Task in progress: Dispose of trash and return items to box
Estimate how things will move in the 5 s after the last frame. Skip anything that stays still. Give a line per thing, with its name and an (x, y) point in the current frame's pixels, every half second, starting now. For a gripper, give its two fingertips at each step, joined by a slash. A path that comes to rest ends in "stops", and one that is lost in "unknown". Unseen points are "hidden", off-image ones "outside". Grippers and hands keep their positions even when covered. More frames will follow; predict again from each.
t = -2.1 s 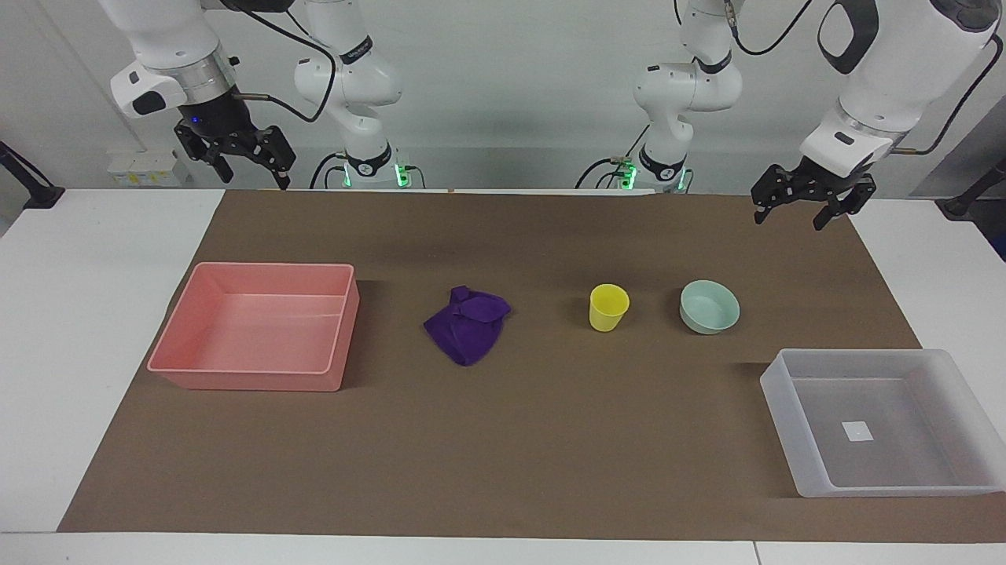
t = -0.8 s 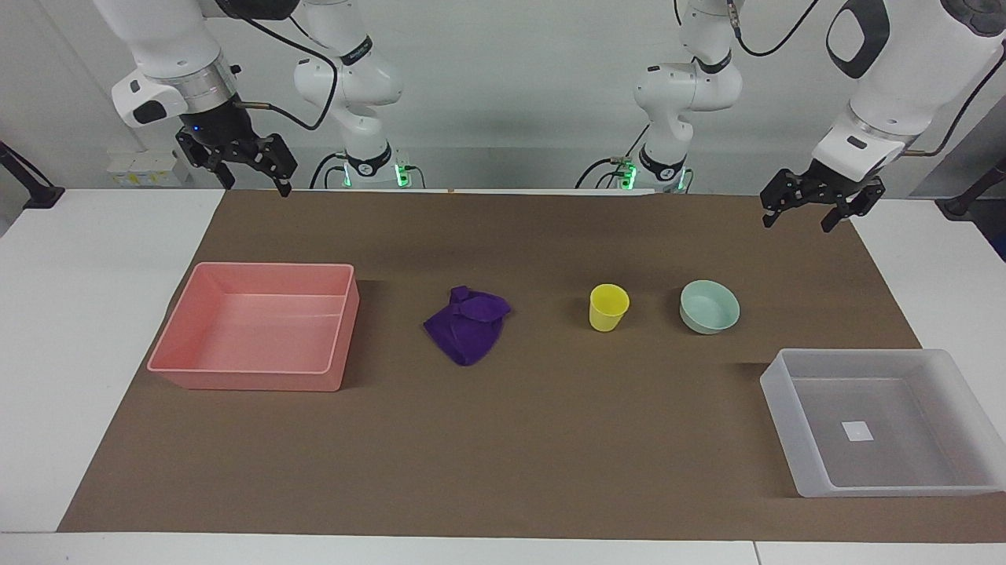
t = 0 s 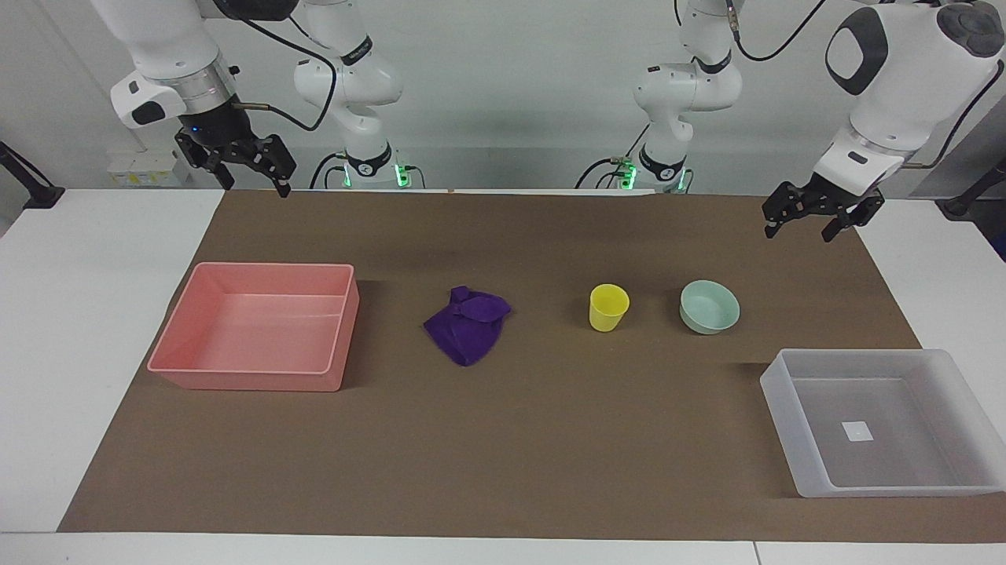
purple cloth: (467, 325) (467, 325) (467, 325) (467, 325) (467, 325) (467, 326) (465, 328) (455, 323) (395, 310) (310, 309) (286, 314)
mint green bowl: (709, 306) (709, 306) (709, 306) (709, 306) (706, 307) (718, 312) (762, 324) (824, 358) (870, 401) (869, 413) (859, 415)
robot's left gripper: (773, 235)/(825, 238) (752, 274)/(800, 276) (726, 300)/(768, 301) (714, 312)/(752, 312) (712, 312)/(734, 312) (729, 314)/(730, 314) (782, 323)/(783, 323) (853, 359)/(854, 359) (892, 402)/(893, 402) (892, 412)/(892, 412) (876, 415)/(877, 415)
robot's right gripper: (231, 185)/(284, 192) (231, 185)/(284, 193) (264, 239)/(317, 245) (362, 297)/(409, 301) (427, 305)/(470, 306) (443, 318)/(484, 318) (450, 319)/(479, 320) (457, 315)/(462, 315) (391, 296)/(396, 297) (299, 299)/(304, 299) (271, 306)/(275, 307)

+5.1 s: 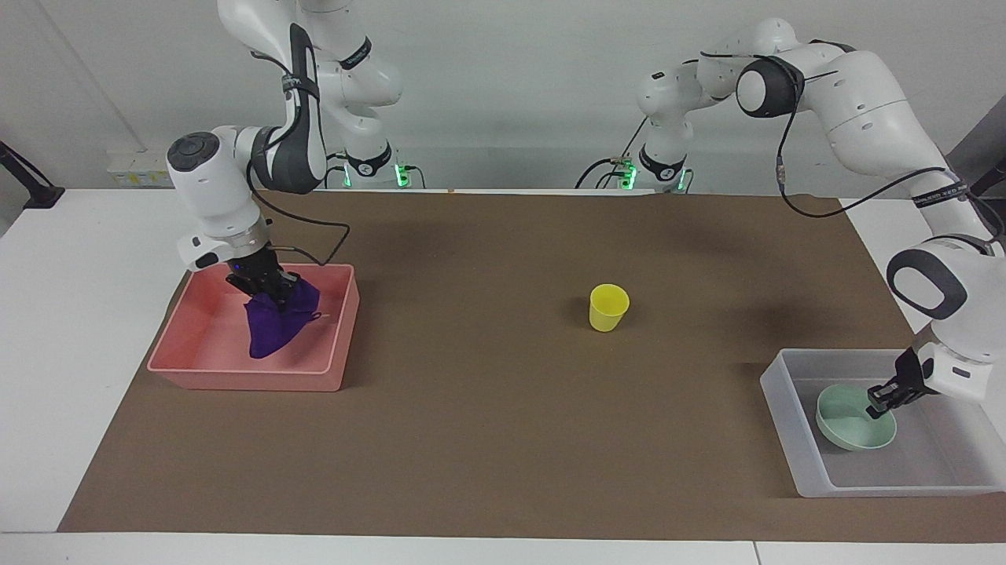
purple cloth: (280, 315) (287, 332) stops
yellow cup: (608, 308) (608, 308) (608, 308) (608, 308) (608, 308) (608, 308) (608, 308) (607, 307) (615, 307) (668, 314) (769, 337)
robot's left gripper: (876, 415)/(877, 414) (868, 413)/(882, 410) (868, 388)/(913, 382) (753, 327)/(802, 331) (643, 312)/(689, 318) (614, 295)/(657, 301) (611, 303)/(651, 308) (617, 309)/(633, 311) (623, 308)/(624, 308) (679, 311)/(680, 311) (802, 332)/(803, 332)
robot's right gripper: (276, 308)/(281, 308) (270, 317)/(292, 320) (251, 291)/(296, 296) (241, 248)/(289, 254) (213, 189)/(265, 196) (216, 189)/(267, 196) (221, 190)/(273, 197) stops

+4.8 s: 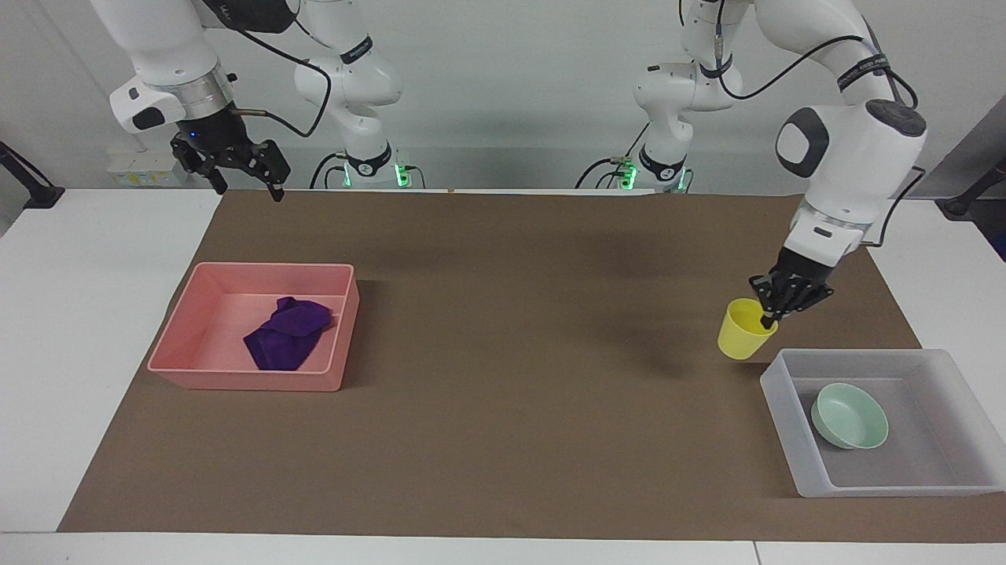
yellow cup: (745, 328) (822, 356) (853, 381) (859, 394) (857, 402) stops
robot's left gripper: (767, 325)/(768, 325) (853, 351)/(854, 351) (881, 375)/(882, 375) (882, 393)/(883, 393) (880, 400)/(881, 399) (869, 401)/(879, 399) (849, 370)/(895, 366) (768, 295)/(819, 300) (758, 244)/(814, 253) (768, 218)/(825, 226) (771, 216)/(827, 222)

